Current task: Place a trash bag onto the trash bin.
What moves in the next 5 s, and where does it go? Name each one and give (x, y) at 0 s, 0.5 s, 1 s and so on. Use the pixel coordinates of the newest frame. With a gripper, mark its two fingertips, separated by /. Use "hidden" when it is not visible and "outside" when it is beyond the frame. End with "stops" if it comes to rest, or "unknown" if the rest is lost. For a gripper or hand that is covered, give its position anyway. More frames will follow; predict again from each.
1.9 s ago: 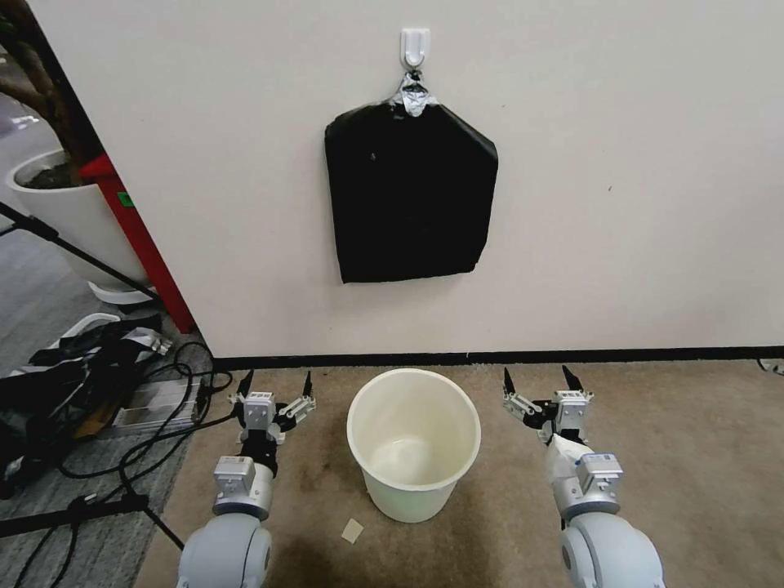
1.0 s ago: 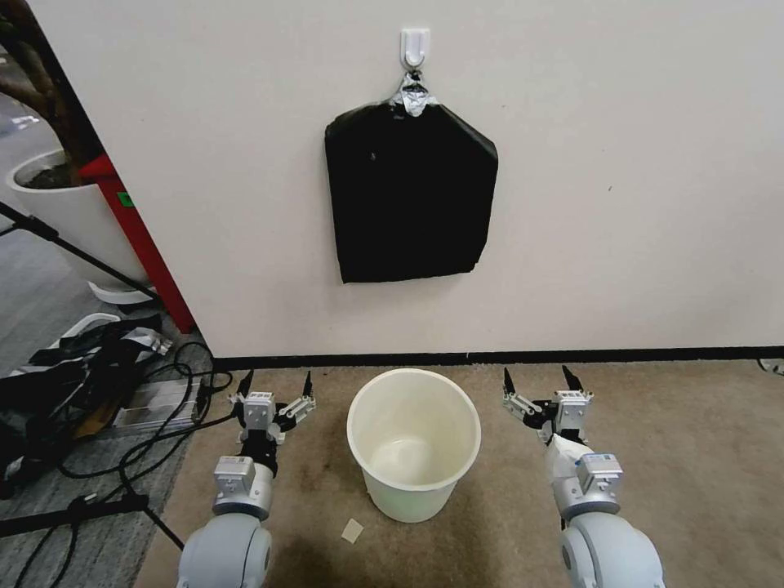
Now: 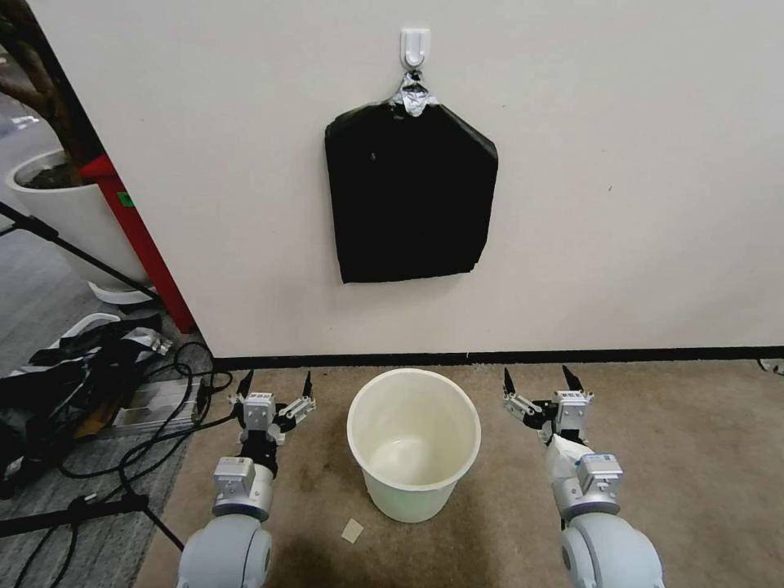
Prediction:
left gripper: (252, 370)/(309, 371) (254, 372)/(314, 372) (256, 374)/(318, 372) (259, 373)/(322, 373) (256, 375)/(320, 376) (245, 379)/(310, 379) (234, 380)/(301, 378) (226, 380)/(294, 376) (220, 381)/(290, 376) (223, 383)/(294, 378) (234, 388)/(304, 383)
right gripper: (506, 367)/(564, 365) (503, 372)/(565, 372) (500, 376)/(567, 379) (488, 343)/(547, 349) (460, 278)/(503, 293) (420, 173)/(441, 202) (408, 99)/(412, 135) (406, 66)/(405, 103) (405, 49)/(403, 89) (402, 58)/(400, 90) (401, 73)/(400, 86)

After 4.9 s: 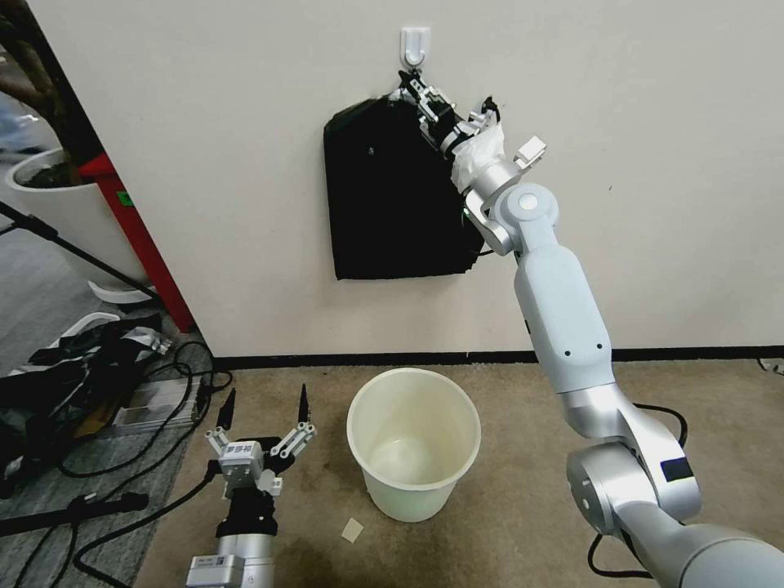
left gripper: (234, 388)/(304, 383) (236, 386)/(306, 381) (238, 386)/(307, 380) (241, 385)/(310, 380) (244, 385)/(314, 381) (245, 385)/(315, 382) (248, 370)/(321, 368) (259, 280)/(333, 300) (302, 179)/(365, 219) (348, 161)/(393, 205) (385, 167)/(411, 207)
right gripper: (399, 71)/(398, 86) (407, 83)/(405, 88) (398, 140)/(397, 145) (385, 201)/(385, 206) (372, 261)/(372, 266) (365, 298)/(366, 303) (377, 278)/(378, 283) (393, 260)/(396, 264) (396, 260)/(398, 263) (399, 258)/(401, 260) (403, 254)/(405, 257)

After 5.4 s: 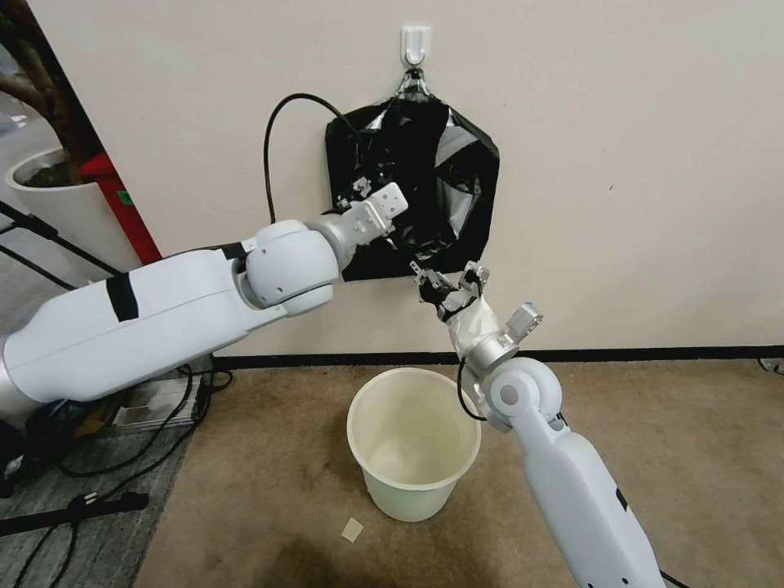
black trash bag: (413, 186) (412, 187) (412, 187) (412, 188) (412, 189) (412, 190) (411, 201) (408, 236) (405, 277) (402, 319) (409, 345)
left gripper: (392, 181)/(402, 201) (383, 183)/(388, 188) (370, 187)/(375, 191) (361, 202)/(366, 204) (364, 200)/(369, 202) (367, 198)/(372, 201) (355, 232)/(360, 234) (348, 245)/(353, 248) (343, 252)/(348, 254) (338, 258)/(343, 261) (356, 282)/(361, 284)
right gripper: (407, 252)/(409, 255) (412, 252)/(417, 255) (430, 236)/(454, 232) (446, 203)/(491, 189) (440, 198)/(470, 186) (459, 196)/(468, 193) (467, 222)/(472, 221) (472, 248)/(477, 246) (477, 272)/(482, 270) (483, 295)/(488, 293) (489, 317)/(494, 315)

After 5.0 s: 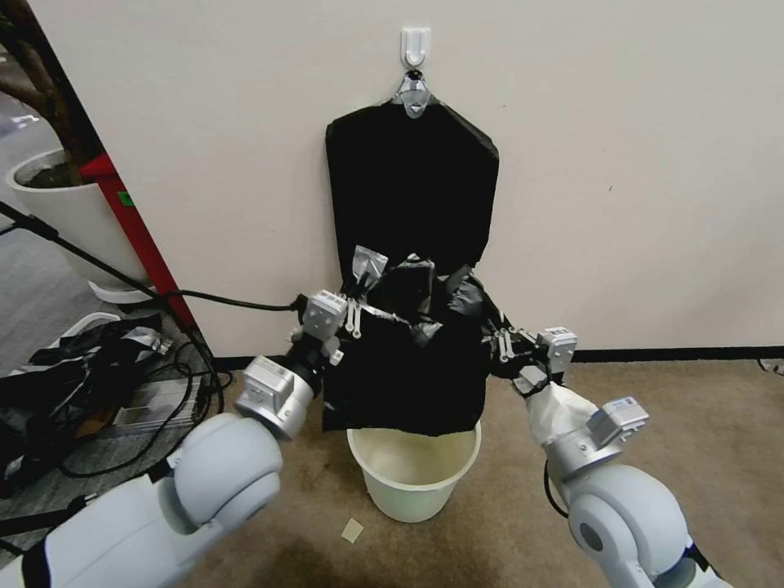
black trash bag: (409, 345) (429, 372) (424, 402) (421, 415) (419, 429) (416, 442) (413, 451) stops
left gripper: (356, 282)/(361, 284) (368, 323)/(372, 326) (352, 374)/(356, 376) (350, 408)/(355, 410) (348, 443)/(353, 445) (347, 478)/(352, 479) (339, 471)/(343, 472) (332, 467)/(338, 468) (316, 460)/(336, 465) (294, 452)/(336, 461) (271, 443)/(333, 455)
right gripper: (489, 317)/(494, 315) (501, 356)/(506, 354) (500, 393)/(505, 391) (490, 418)/(495, 415) (481, 442)/(485, 440) (472, 467)/(475, 464) (470, 470)/(473, 467) (471, 470)/(475, 466) (477, 469)/(485, 467) (487, 468)/(499, 469) (505, 452)/(516, 464)

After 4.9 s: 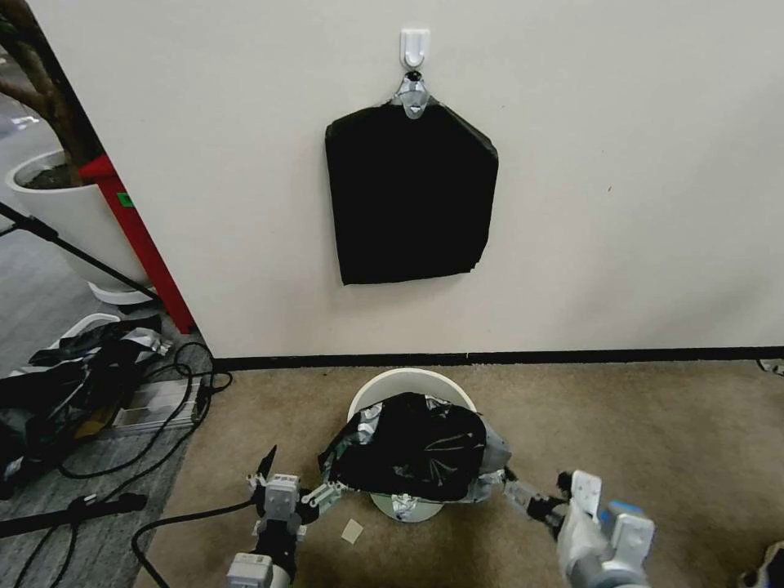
black trash bag: (414, 451) (414, 451) (414, 451) (414, 451) (414, 451) (412, 452) (406, 452) (408, 432) (408, 422) (412, 423) (417, 436)
white trash bin: (413, 443) (413, 443) (413, 443) (413, 443) (413, 443) (412, 443) (410, 436) (417, 416) (421, 418) (429, 421) (436, 428)
left gripper: (276, 445)/(336, 458) (244, 442)/(307, 448) (205, 423)/(270, 425) (175, 409)/(245, 408) (153, 407)/(228, 402) (150, 405)/(225, 400) (149, 402)/(222, 396) (147, 400)/(220, 391) (151, 400)/(223, 391) (156, 402)/(227, 392) (163, 405)/(232, 394)
right gripper: (495, 467)/(511, 470) (484, 395)/(495, 400) (444, 371)/(459, 347) (428, 380)/(443, 348) (424, 391)/(438, 366) (424, 389)/(437, 377) (429, 383)/(435, 381) (449, 372)/(454, 373) (464, 390)/(468, 392) (479, 402)/(482, 406) (487, 408)/(492, 414)

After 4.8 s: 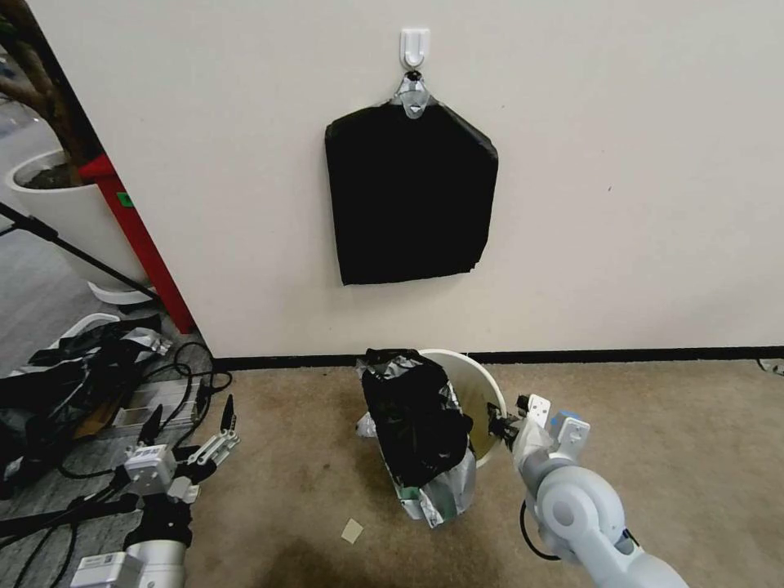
left gripper: (160, 404)/(230, 393) (168, 405)/(235, 396) (184, 410)/(252, 402) (201, 415)/(268, 408) (223, 416)/(289, 413) (259, 406)/(325, 411) (315, 391)/(369, 406) (369, 381)/(405, 406) (398, 383)/(420, 410) (408, 388)/(423, 414) (409, 397)/(418, 415)
right gripper: (488, 403)/(491, 408) (486, 415)/(494, 423) (465, 401)/(482, 403) (443, 387)/(471, 383) (426, 382)/(457, 377) (438, 390)/(453, 386) (444, 393)/(450, 391) (448, 394)/(452, 393) (452, 395)/(455, 394) stops

